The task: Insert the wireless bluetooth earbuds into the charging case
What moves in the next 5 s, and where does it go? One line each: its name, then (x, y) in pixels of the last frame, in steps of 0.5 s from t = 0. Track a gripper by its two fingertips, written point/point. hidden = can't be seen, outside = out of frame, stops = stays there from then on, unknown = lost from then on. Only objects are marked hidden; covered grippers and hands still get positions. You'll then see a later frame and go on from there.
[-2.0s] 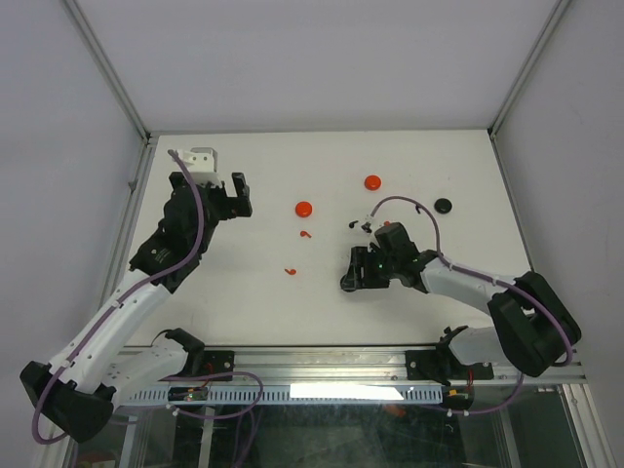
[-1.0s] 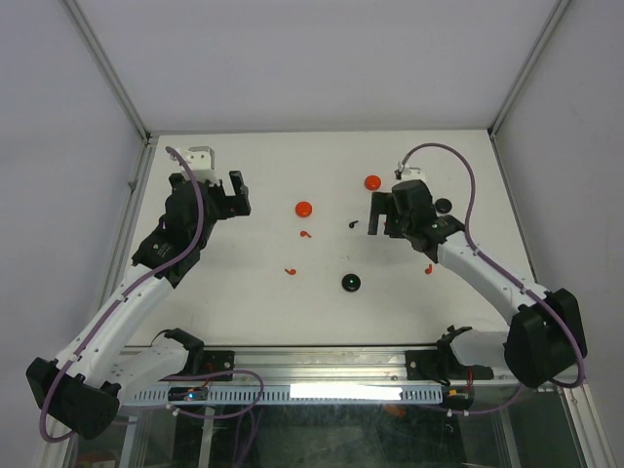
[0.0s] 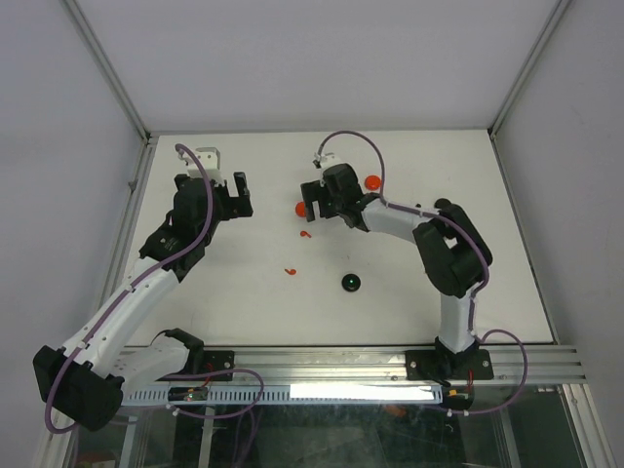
red charging case: (303, 209) (303, 209) hidden hidden (300, 210) (299, 212) (299, 214) (294, 212) (293, 213) (296, 218) (300, 225)
robot's left gripper: (210, 193)/(247, 192) (212, 194)/(250, 193) (216, 195)/(252, 194) (234, 200)/(267, 198) (267, 205)/(288, 202) (288, 210)/(298, 209) (298, 212)/(300, 212) (290, 209)/(292, 211) (290, 211)/(292, 215) (293, 214)/(294, 219) (297, 221)/(297, 226)
robot's right gripper: (307, 210)/(332, 202) (297, 216)/(316, 208) (299, 214)/(313, 207) (298, 220)/(310, 212) (293, 220)/(306, 209) (293, 221)/(306, 210) (295, 223)/(308, 211) (310, 215)/(331, 196) (309, 218)/(327, 192) (303, 247)/(306, 215) (298, 244)/(302, 214)

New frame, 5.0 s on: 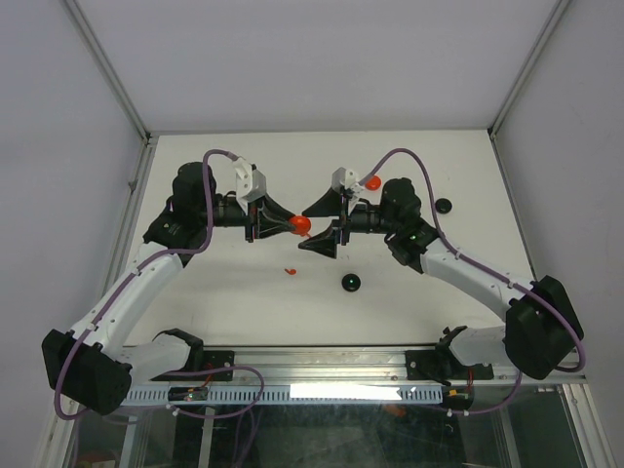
red charging case: (300, 225) (300, 226) (301, 227) (303, 227) (303, 228) (303, 229) (304, 230) (305, 230) (308, 231) (316, 237) (335, 245)
robot's left gripper: (297, 221)/(297, 226) (297, 223)/(297, 228) (298, 224)/(298, 228) (299, 222)/(299, 227) (299, 223)/(299, 228) (299, 220)/(300, 231) (300, 216)/(302, 235) (301, 216)/(303, 231) (299, 207)/(304, 221) (289, 199)/(301, 219) (278, 223)/(299, 231)
robot's right gripper: (298, 244)/(302, 214) (298, 234)/(298, 226) (298, 234)/(299, 227) (299, 240)/(299, 230) (299, 237)/(299, 230) (300, 238)/(300, 231) (300, 239)/(300, 233) (301, 240)/(301, 234) (305, 244)/(305, 238) (313, 249)/(314, 242) (331, 256)/(334, 250)

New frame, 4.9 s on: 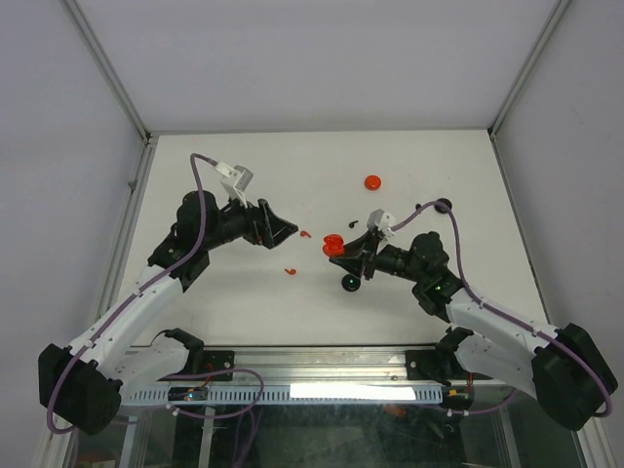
red charging case: (333, 246) (345, 243) (351, 237) (355, 236) (357, 235) (357, 235) (357, 235) (357, 236) (355, 238) (350, 237) (343, 231)
robot's left gripper: (277, 217)/(297, 227) (286, 254)/(310, 259) (291, 249)/(314, 252) (288, 233)/(314, 233) (289, 237)/(312, 239) (291, 234)/(307, 235) (299, 229)/(308, 230) (302, 230)/(306, 231) (298, 234)/(301, 234) (297, 217)/(300, 217) (307, 202)/(310, 204)
robot's right gripper: (329, 256)/(332, 250) (340, 253)/(344, 247) (345, 247)/(350, 241) (351, 245)/(356, 240) (351, 244)/(356, 239) (351, 244)/(356, 239) (351, 244)/(356, 239) (351, 246)/(356, 241) (351, 248)/(355, 243) (345, 246)/(349, 240) (335, 236)/(339, 231)

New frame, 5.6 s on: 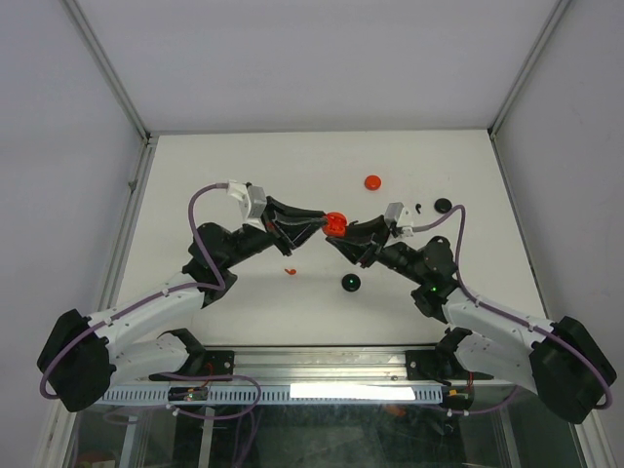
red charging case: (334, 224) (333, 227) (333, 228) (333, 227) (334, 226) (343, 231) (348, 240) (352, 240) stops
robot's left gripper: (325, 214)/(327, 218) (327, 217)/(328, 220) (328, 217)/(330, 221) (327, 222)/(329, 226) (320, 213)/(330, 235) (298, 219)/(319, 233) (289, 252)/(307, 258) (285, 260)/(304, 268) (276, 264)/(296, 273) (278, 258)/(292, 265) (280, 263)/(288, 265)
robot's right gripper: (327, 234)/(330, 228) (325, 237)/(328, 230) (324, 238)/(327, 231) (325, 237)/(328, 230) (327, 236)/(330, 229) (336, 240)/(339, 234) (342, 251)/(346, 246) (346, 249)/(351, 243) stops

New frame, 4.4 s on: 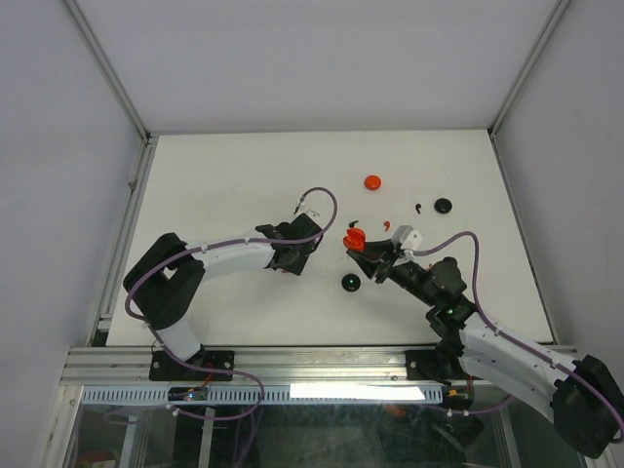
red charging case: (354, 240) (355, 240) (355, 240) (355, 240) (355, 240) (354, 241) (349, 243) (341, 235) (337, 231) stops
red earbud: (287, 270) (285, 271) (283, 269) (283, 270) (283, 270) (283, 270) hidden (309, 227) (326, 223) hidden hidden
robot's left gripper: (279, 259)/(294, 266) (279, 261)/(290, 265) (279, 263)/(287, 264) (275, 267)/(286, 269) (278, 267)/(286, 268) (280, 267)/(285, 268) (289, 241)/(293, 241) (307, 216)/(310, 218) (329, 216)/(331, 218) (338, 221)/(341, 224) (339, 223)/(342, 226)
robot's right gripper: (348, 249)/(352, 243) (348, 249)/(353, 243) (349, 249)/(353, 243) (349, 249)/(353, 243) (349, 249)/(353, 243) (349, 249)/(353, 244) (343, 253)/(347, 247) (335, 244)/(339, 239) (330, 240)/(334, 234) stops

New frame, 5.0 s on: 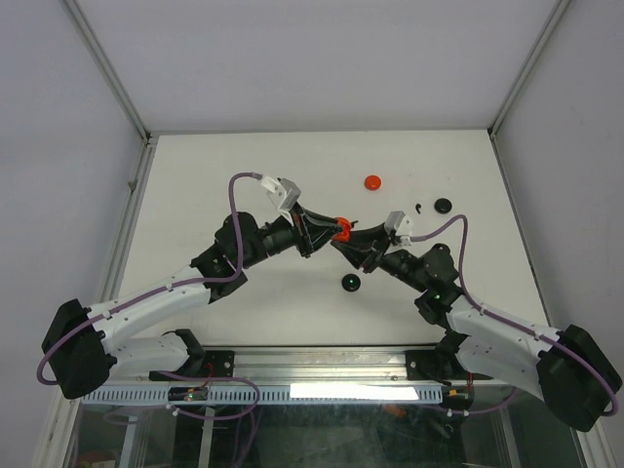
robot's left gripper: (339, 223)/(342, 226) (339, 225)/(342, 228) (335, 225)/(340, 229) (332, 225)/(339, 232) (325, 223)/(336, 234) (319, 225)/(335, 239) (319, 230)/(335, 243) (322, 235)/(335, 246) (328, 237)/(339, 248) (329, 235)/(341, 245) (327, 236)/(338, 243)

